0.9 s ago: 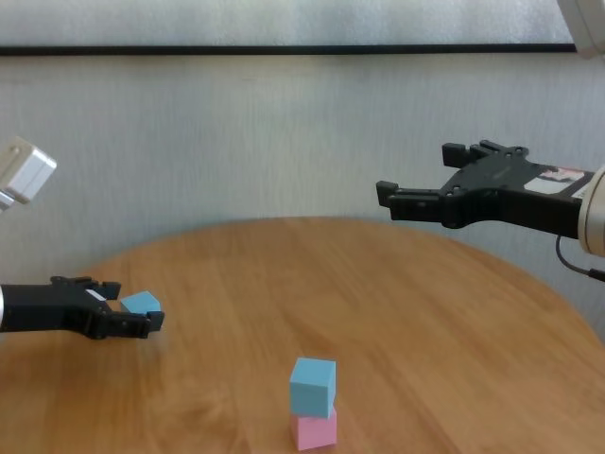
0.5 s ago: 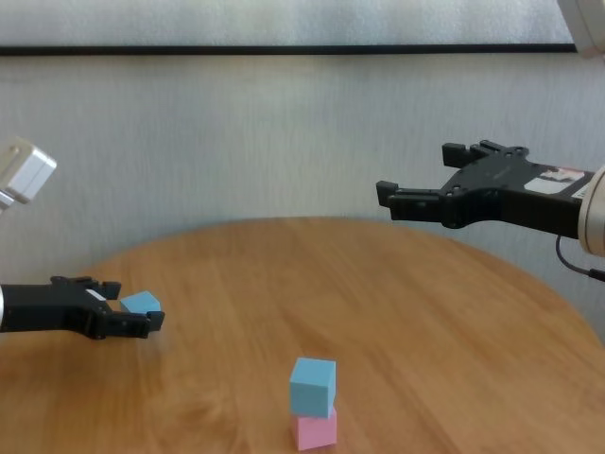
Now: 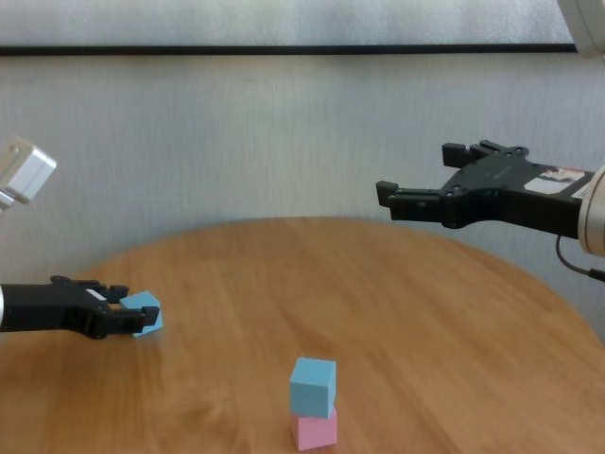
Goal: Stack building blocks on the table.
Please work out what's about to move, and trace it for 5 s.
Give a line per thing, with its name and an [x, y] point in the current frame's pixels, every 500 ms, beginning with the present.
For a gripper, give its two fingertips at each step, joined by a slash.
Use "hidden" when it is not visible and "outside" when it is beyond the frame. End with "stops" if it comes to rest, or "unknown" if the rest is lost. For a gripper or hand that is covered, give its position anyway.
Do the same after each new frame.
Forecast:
light blue cube: [141, 313] [140, 311] [142, 302] [151, 278] [180, 257] [226, 274] [271, 290] [304, 305] [317, 324] [316, 334] [313, 341]
robot's left gripper: [133, 290]/[160, 309] [137, 293]/[154, 305] [139, 286]/[155, 297] [146, 250]/[162, 262] [180, 216]/[193, 232] [231, 224]/[241, 244] [275, 255]/[284, 276] [308, 271]/[317, 294] [324, 287]/[333, 310] [320, 303]/[328, 328] [319, 308]/[327, 333]

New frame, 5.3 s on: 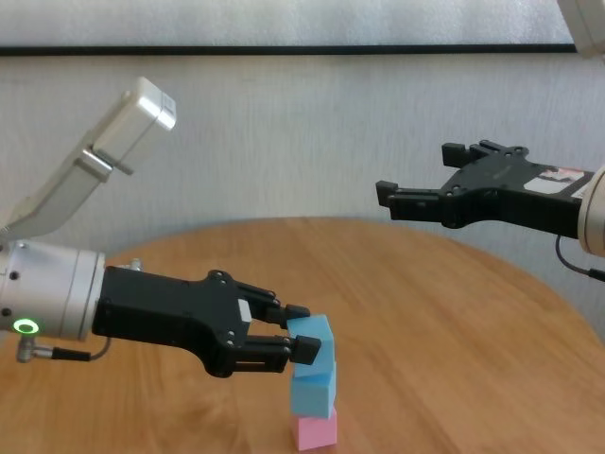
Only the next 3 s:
robot's left gripper: [318, 309]/[327, 334] [318, 310]/[326, 335] [319, 313]/[327, 338] [320, 315]/[328, 341] [318, 307]/[331, 345] [296, 266]/[318, 317] [232, 181]/[274, 219]

